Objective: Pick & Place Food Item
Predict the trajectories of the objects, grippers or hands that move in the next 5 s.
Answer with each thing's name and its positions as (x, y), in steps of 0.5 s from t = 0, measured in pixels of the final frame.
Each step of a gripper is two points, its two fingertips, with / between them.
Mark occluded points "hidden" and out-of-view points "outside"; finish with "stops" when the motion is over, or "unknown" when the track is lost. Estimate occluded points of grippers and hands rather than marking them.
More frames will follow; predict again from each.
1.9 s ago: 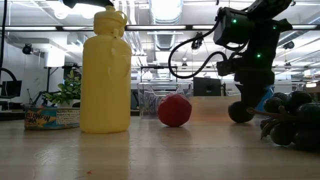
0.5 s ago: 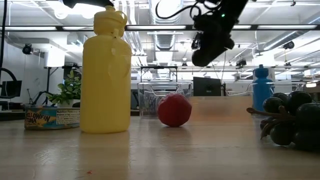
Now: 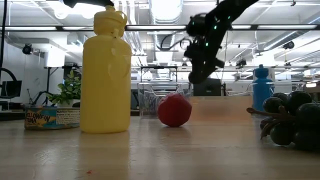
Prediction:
robot's right gripper: (193, 80)/(200, 82) (192, 100)/(199, 100) (189, 100)/(196, 100) (188, 99)/(197, 100) (182, 68)/(190, 71) (193, 38)/(196, 44) (236, 34)/(229, 46) (303, 70)/(294, 78) outside outside outside

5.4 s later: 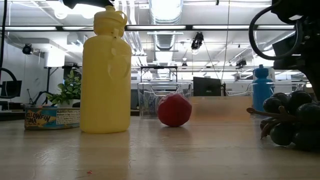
robot's right gripper: outside outside (315, 111)/(315, 111) (314, 127)/(314, 127) (302, 117)/(302, 117) (296, 83)/(296, 83) (303, 68)/(303, 68) (301, 69)/(301, 69) (305, 73)/(303, 72) outside outside

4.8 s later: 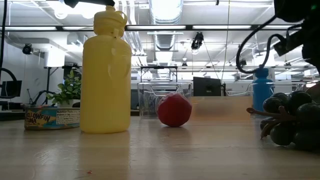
silver tin can: (316, 100) (316, 100) (316, 100) (307, 96) (274, 70) (236, 39) (198, 8) (187, 8) (183, 4) stops
robot's left gripper: (115, 4)/outside (115, 4)/outside (116, 3)/outside (116, 3)/outside (116, 3)/outside (122, 3)/outside (127, 6)/(131, 1) (135, 2)/outside (155, 5)/outside (163, 4)/outside outside
robot's right gripper: outside outside outside (317, 101)/(318, 100) (264, 58)/(265, 61) (213, 10)/(214, 15) (197, 3)/(198, 7) (185, 2)/(186, 8) outside/(182, 3) outside/(182, 0) outside

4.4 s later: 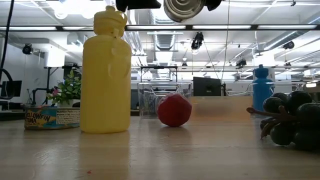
silver tin can: (183, 3) (183, 2) (183, 1) (183, 1) (183, 1) (183, 2) (183, 4) (176, 15) (169, 35) (170, 65) (173, 82)
robot's left gripper: (162, 4)/outside outside (175, 0)/outside outside outside outside (175, 3)/outside (169, 17)/(174, 13) (162, 33)/(170, 31) (164, 64)/(173, 63) (167, 77)/(177, 77)
robot's right gripper: outside/(182, 1) outside outside outside outside outside outside outside outside outside outside

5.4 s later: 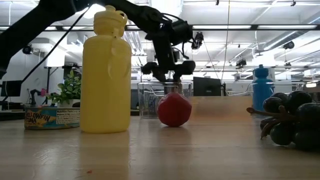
silver tin can: (173, 91) (173, 100) (173, 102) hidden hidden hidden hidden hidden hidden hidden hidden
robot's left gripper: (167, 85)/(177, 86) (165, 94)/(174, 95) (164, 96)/(174, 97) (163, 95)/(175, 96) (163, 65)/(174, 66) (160, 19)/(170, 19) outside outside outside outside outside
robot's right gripper: outside outside outside outside outside outside outside/(234, 11) (277, 28)/(242, 43) (305, 28)/(247, 54) (306, 71)/(259, 83) (301, 97)/(270, 101)

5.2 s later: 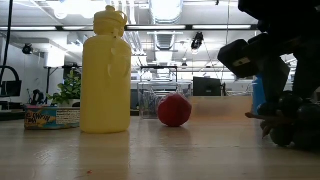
bunch of dark grapes: (291, 122) (292, 122) (257, 81) (222, 41) (217, 43) (219, 56) (221, 69) (221, 75) (217, 84) (215, 91) (216, 95)
robot's right gripper: (293, 99)/(272, 102) (282, 101)/(282, 101) (257, 46)/(257, 46) outside (214, 10)/(215, 10) (218, 37)/(218, 37) (221, 53)/(221, 53) (221, 57)/(221, 57) (212, 66)/(212, 66) (213, 73)/(213, 73) (216, 81)/(216, 81)

